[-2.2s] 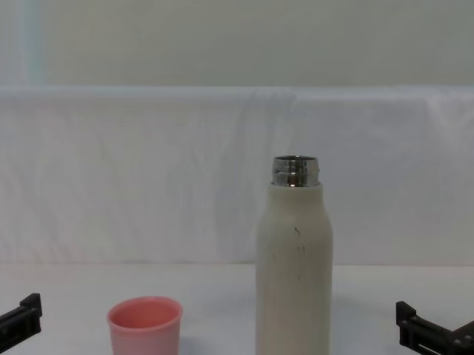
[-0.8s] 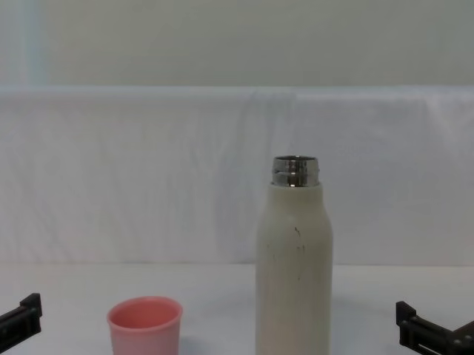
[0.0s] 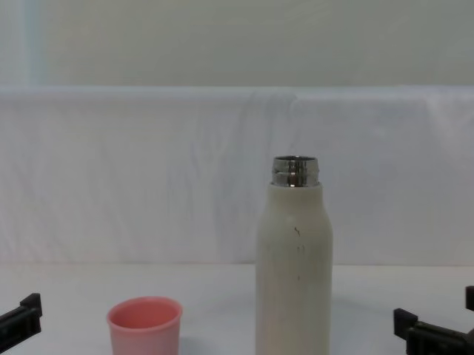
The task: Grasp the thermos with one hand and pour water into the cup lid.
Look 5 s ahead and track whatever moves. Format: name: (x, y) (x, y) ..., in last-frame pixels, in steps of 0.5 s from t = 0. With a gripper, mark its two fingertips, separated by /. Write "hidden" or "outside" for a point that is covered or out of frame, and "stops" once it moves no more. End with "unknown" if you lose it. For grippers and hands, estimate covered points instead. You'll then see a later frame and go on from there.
robot's right gripper: (393, 311)/(463, 293) (344, 305)/(407, 284) (301, 298)/(363, 279) (282, 291)/(343, 277) (270, 287)/(331, 274) (266, 285)/(327, 274) (260, 282)/(321, 271) (255, 280)/(316, 270) (250, 277)/(311, 267) stops

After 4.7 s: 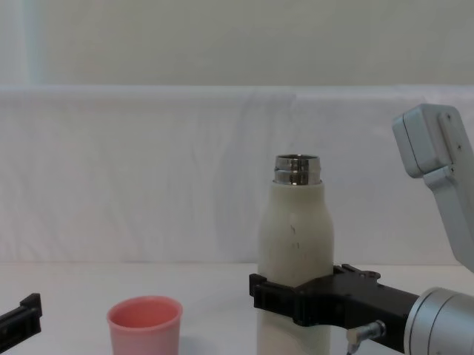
white thermos bottle: (295, 270) (295, 270) (301, 263) (318, 246) (308, 245) (295, 255) (287, 267) (277, 271) (269, 270) (264, 269) (262, 269)
robot's right gripper: (252, 277)/(309, 267) (252, 277)/(309, 267) (257, 268)/(315, 257) (273, 254)/(331, 228) (269, 260)/(320, 216) (264, 276)/(304, 221) (264, 293)/(296, 232) (259, 297)/(283, 233) (251, 301)/(270, 236) (248, 303)/(263, 236) (250, 302)/(261, 236)

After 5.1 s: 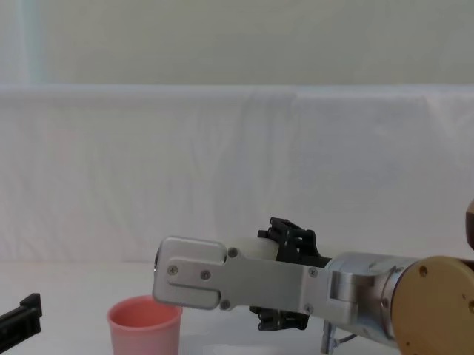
white thermos bottle: (262, 269) (256, 266) (251, 266) (252, 267) (253, 266) (253, 262) (253, 258) stops
robot's right gripper: (250, 302)/(261, 236) (247, 298)/(256, 232) (243, 298)/(251, 232) (245, 297)/(251, 232) (248, 297)/(252, 232) (248, 293)/(250, 227) (248, 290)/(249, 225) stops

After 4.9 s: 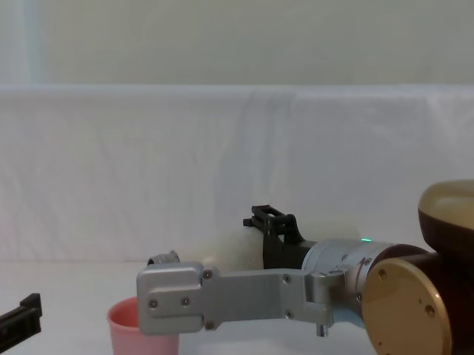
white thermos bottle: (252, 257) (253, 255) (253, 255) (253, 255) (253, 255) (253, 254) (256, 253) (262, 245) (286, 219) (318, 212) (330, 204)
robot's right gripper: (249, 288)/(247, 223) (250, 287)/(247, 222) (250, 287)/(247, 222) (249, 288)/(246, 223) (248, 286)/(246, 220) (249, 286)/(246, 221) (251, 285)/(248, 220) (251, 275)/(259, 209) (269, 243)/(292, 176) (299, 227)/(337, 166) (299, 213)/(351, 168)

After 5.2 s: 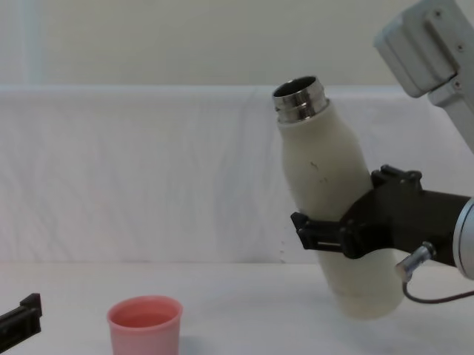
white thermos bottle: (335, 201) (310, 226) (280, 235) (270, 247) (269, 257) (270, 261) (270, 264) (270, 267) stops
robot's right gripper: (296, 214)/(351, 178) (267, 226)/(324, 210) (237, 232)/(294, 224) (225, 245)/(282, 236) (228, 255)/(285, 247) (225, 262)/(283, 252) (227, 267)/(284, 257) (227, 274)/(284, 263) (228, 280)/(285, 268) stops

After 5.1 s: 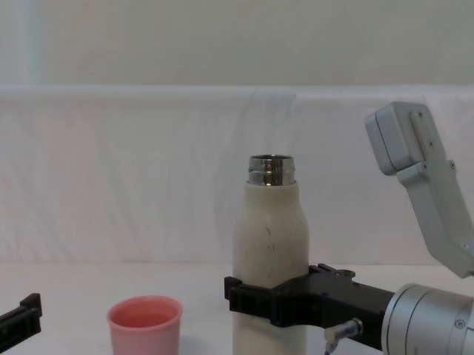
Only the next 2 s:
robot's right gripper: (226, 280)/(286, 268) (230, 278)/(292, 264) (259, 280)/(322, 265) (302, 287)/(367, 273) (371, 297)/(435, 287)

